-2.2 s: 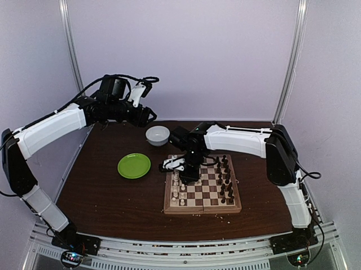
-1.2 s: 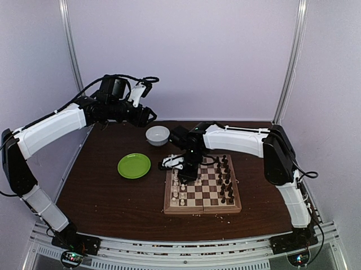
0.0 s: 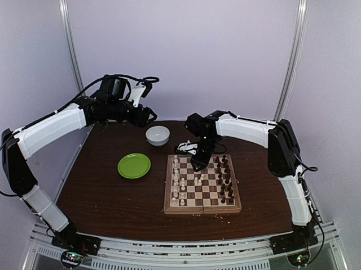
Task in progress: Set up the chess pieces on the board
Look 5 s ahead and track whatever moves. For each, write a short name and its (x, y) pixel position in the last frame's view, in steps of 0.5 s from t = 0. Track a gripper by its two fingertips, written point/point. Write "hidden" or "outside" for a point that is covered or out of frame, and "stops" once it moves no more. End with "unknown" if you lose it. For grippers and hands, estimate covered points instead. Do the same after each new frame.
white pawn: (196, 170) (192, 165) (186, 171) (183, 174) stops
white pawn: (202, 177) (202, 177) (202, 177) (202, 177) (202, 177) (202, 177) (202, 177) (202, 177) (201, 176) (197, 172) (188, 167)
robot's right gripper: (196, 170)/(198, 166) (192, 165)/(193, 163) (184, 169)/(184, 168) (183, 174)/(184, 172) (183, 175)/(184, 174) (183, 177)/(184, 173) (191, 173)/(194, 167) (204, 179)/(206, 174) (203, 179)/(204, 175) (197, 170)/(198, 168) (189, 167)/(190, 166)

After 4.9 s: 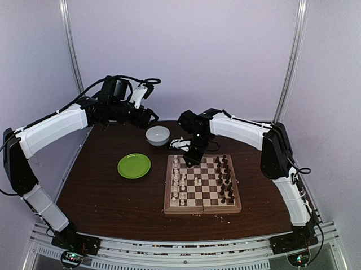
white pawn: (200, 182) (200, 182) (200, 182) (200, 182) (200, 182) (200, 182) (200, 182) (194, 170) (187, 157) (185, 164) (184, 164)
robot's right gripper: (189, 166)/(190, 164) (185, 170)/(186, 169) (184, 171)/(185, 169) (183, 171)/(185, 168) (192, 171)/(194, 166) (203, 184)/(205, 177) (200, 185)/(201, 180) (203, 183)/(204, 181) (186, 158)/(186, 156) (185, 163)/(186, 161) (184, 165)/(185, 163)

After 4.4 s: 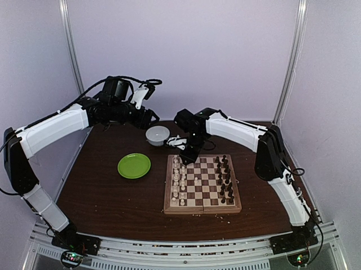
white pawn: (196, 181) (196, 181) (196, 181) (196, 181) (196, 181) (196, 181) (196, 181) (196, 181) (196, 181) (195, 179) (189, 164)
robot's left gripper: (148, 115)/(159, 120) (149, 115)/(159, 120) (149, 115)/(159, 120) (149, 115)/(160, 120) (151, 116)/(162, 122) (183, 146)/(189, 156) (192, 170)/(197, 180) (192, 173)/(195, 179) (196, 176)/(198, 181) (196, 178)/(197, 180) (196, 163)/(197, 164)
robot's right gripper: (186, 164)/(186, 162) (184, 166)/(185, 164) (183, 166)/(186, 162) (188, 170)/(190, 165) (202, 170)/(205, 164) (235, 152)/(239, 146) (244, 148)/(249, 141) stops

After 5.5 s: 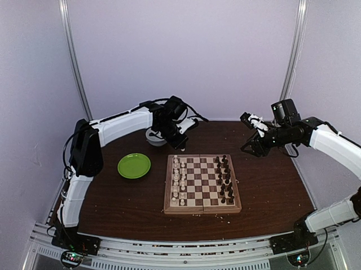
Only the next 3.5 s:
white pawn: (183, 148) (184, 151) (184, 155) (184, 157) stops
robot's left gripper: (183, 147)/(184, 148) (185, 150)/(186, 151) (185, 153)/(186, 154) (184, 155)/(185, 156) (184, 157)/(185, 158) (183, 158)/(185, 159) (182, 157)/(186, 160) (175, 124)/(181, 130)
robot's right gripper: (242, 149)/(247, 142) (241, 150)/(247, 143) (241, 151)/(246, 144) (241, 151)/(246, 145) (241, 152)/(246, 145) (241, 152)/(246, 145) (241, 152)/(246, 146) (246, 133)/(258, 124)

